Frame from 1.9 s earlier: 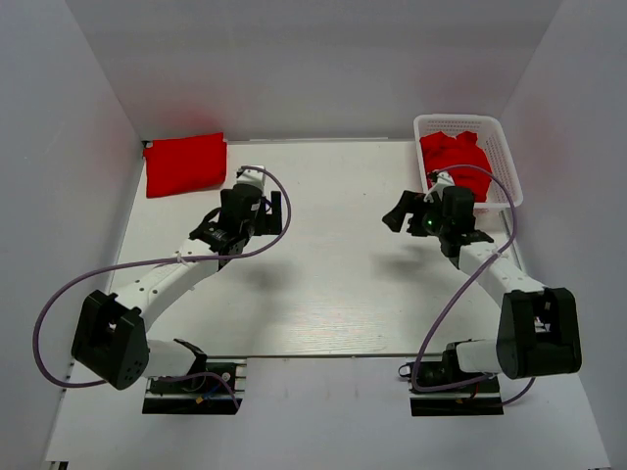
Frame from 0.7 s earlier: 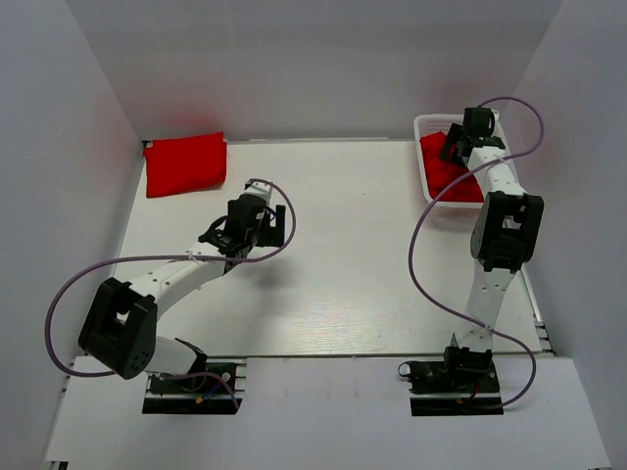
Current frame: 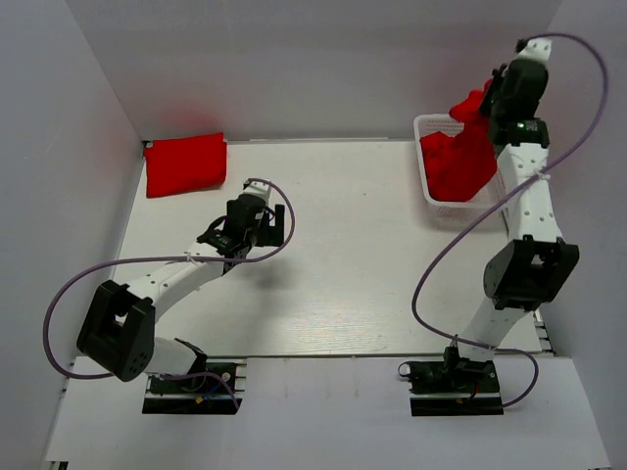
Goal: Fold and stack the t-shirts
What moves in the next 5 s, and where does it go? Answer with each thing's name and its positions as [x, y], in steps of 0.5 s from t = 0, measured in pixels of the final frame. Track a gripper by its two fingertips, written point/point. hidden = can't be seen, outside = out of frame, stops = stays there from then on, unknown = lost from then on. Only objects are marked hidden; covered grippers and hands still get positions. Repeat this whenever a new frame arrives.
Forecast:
red t-shirt: [464, 154] [473, 112] [425, 114] [346, 167] [321, 210] [320, 220] [320, 220] [320, 220] [320, 220] [317, 209] [321, 169]
robot's left gripper: [249, 227]/[279, 231] [247, 226]/[278, 229] [238, 224]/[269, 226] [228, 232]/[260, 231] [226, 241]/[258, 237] [232, 241]/[263, 237] [250, 242]/[280, 243] [290, 226]/[313, 228] [309, 229]/[309, 229] [303, 215]/[303, 215] [292, 150]/[292, 150]
robot's right gripper: [492, 96]/[495, 96] outside outside [358, 45]/[360, 44] [310, 215]/[328, 208] [341, 188]/[368, 182] [355, 204]/[383, 202] [334, 186]/[360, 183] [318, 172]/[337, 171] [326, 173]/[326, 173] [371, 107]/[371, 107]

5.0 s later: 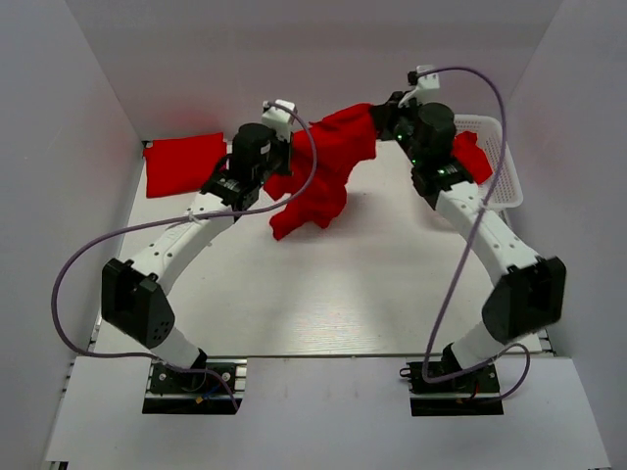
red t-shirt: [320, 169] [352, 142] [353, 199] [358, 232] [361, 250] [361, 250] [361, 250] [361, 250] [372, 250] stops
robot's left gripper: [292, 150]/[292, 150] [269, 103]/[269, 103] [256, 105]/[256, 105] [251, 176]/[280, 179] [235, 185]/[264, 184] [236, 218]/[265, 217] [225, 219]/[254, 215] [226, 225]/[254, 220] [236, 219]/[263, 216] [254, 206]/[276, 204] [260, 201]/[274, 201]
robot's right gripper: [372, 107]/[372, 107] [431, 85]/[431, 85] [460, 92]/[460, 92] [363, 142]/[375, 140] [360, 156]/[388, 153] [368, 225]/[395, 224] [352, 232]/[377, 230] [349, 232]/[373, 232] [373, 224]/[398, 230] stops

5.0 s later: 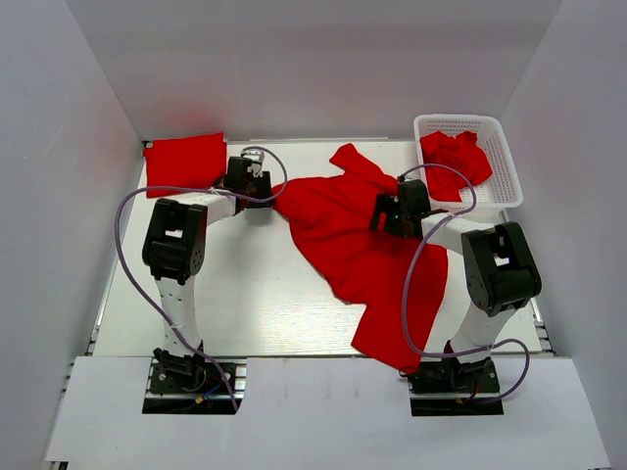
red t-shirt: [372, 250] [372, 250] [369, 251] [366, 253] [365, 254] [364, 256] [363, 256] [355, 240] [340, 181] [339, 164] [349, 212]
robot's left gripper: [260, 201]/[274, 201] [277, 199]/[277, 199] [263, 217]/[263, 217] [263, 228]/[263, 228] [265, 230]/[265, 230] [263, 236]/[263, 236] [260, 239]/[260, 239] [243, 210]/[243, 210] [223, 136]/[223, 136] [142, 87]/[142, 87] [146, 93]/[146, 93]
robot's right gripper: [371, 225]/[397, 230] [372, 225]/[398, 229] [349, 175]/[374, 166] [330, 147]/[353, 136] [311, 168]/[331, 154] [320, 175]/[338, 163] [329, 171]/[331, 170] [347, 133]/[347, 133] [416, 82]/[416, 82] [546, 53]/[546, 53] [559, 26]/[559, 26]

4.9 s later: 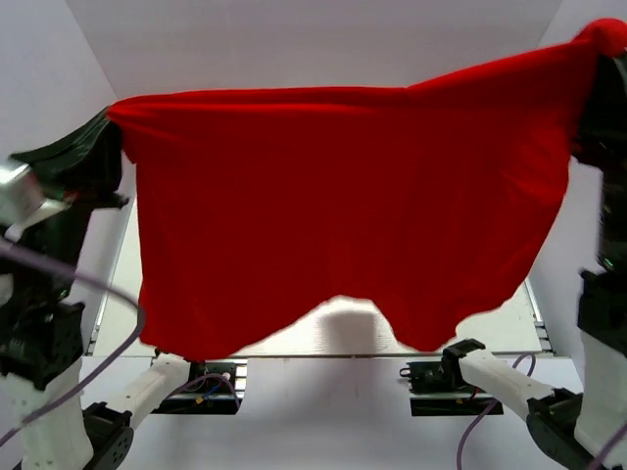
red t-shirt: [353, 201] [337, 250] [327, 278] [325, 277] [326, 275] [329, 250] [332, 232] stops
robot's left gripper: [117, 100]/[117, 100] [228, 171]/[246, 172] [225, 179]/[253, 177] [223, 219]/[251, 216] [231, 236]/[259, 232] [241, 208]/[267, 204] [249, 196]/[275, 194] [215, 224]/[244, 215] [197, 283]/[222, 266] [203, 281]/[219, 269] [219, 273]/[219, 273]
robot's right gripper: [607, 36]/[607, 36] [403, 113]/[404, 113] [363, 153]/[389, 144] [369, 194]/[397, 193] [374, 239]/[401, 240] [370, 199]/[396, 202] [369, 179]/[394, 177] [369, 191]/[396, 185] [377, 235]/[405, 236] [384, 231]/[412, 234] [393, 232]/[422, 236]

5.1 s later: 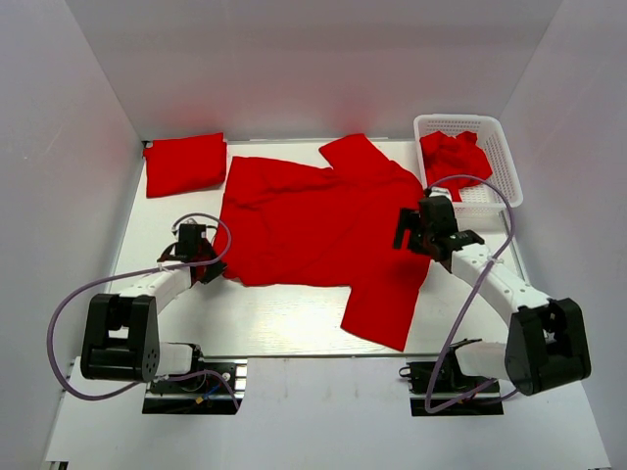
red t-shirt: [332, 232] [332, 232] [331, 233] [331, 234] [331, 238] [330, 232] [328, 225] [327, 216] [327, 211] stops
robot's left gripper: [224, 272]/[224, 272] [226, 277]/[226, 277] [211, 283]/[211, 283] [210, 281]/[210, 281] [211, 289]/[211, 289] [217, 270]/[217, 270] [221, 243]/[221, 243] [218, 223]/[218, 223] [214, 211]/[214, 211] [217, 202]/[217, 202] [221, 212]/[221, 212]
robot's right gripper: [397, 241]/[427, 245] [381, 310]/[411, 311] [380, 333]/[411, 335] [392, 338]/[392, 338] [396, 345]/[396, 345] [383, 303]/[383, 303] [387, 260]/[387, 260] [392, 234]/[392, 234] [399, 222]/[399, 222] [410, 209]/[410, 209] [406, 205]/[406, 205]

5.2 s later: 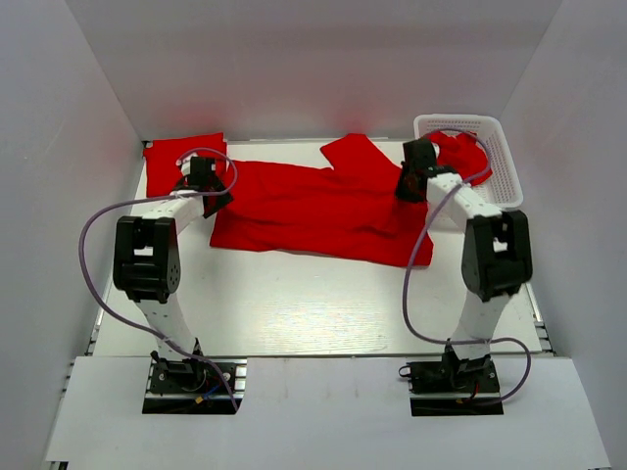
robot's left gripper: [214, 209]/[226, 201] [204, 204]/[229, 190] [224, 229]/[249, 219] [224, 234]/[249, 224] [223, 237]/[248, 227] [223, 236]/[248, 226] [220, 237]/[246, 227] [219, 238]/[244, 228] [215, 230]/[242, 221] [222, 229]/[248, 220] [218, 246]/[244, 234]
robot's right gripper: [400, 197]/[403, 198] [386, 203]/[406, 208] [374, 234]/[397, 238] [375, 233]/[397, 238] [383, 239]/[388, 241] [386, 229]/[386, 229] [379, 189]/[379, 189] [356, 184]/[375, 176] [370, 207]/[394, 201] [376, 236]/[401, 239] [392, 245]/[417, 255]

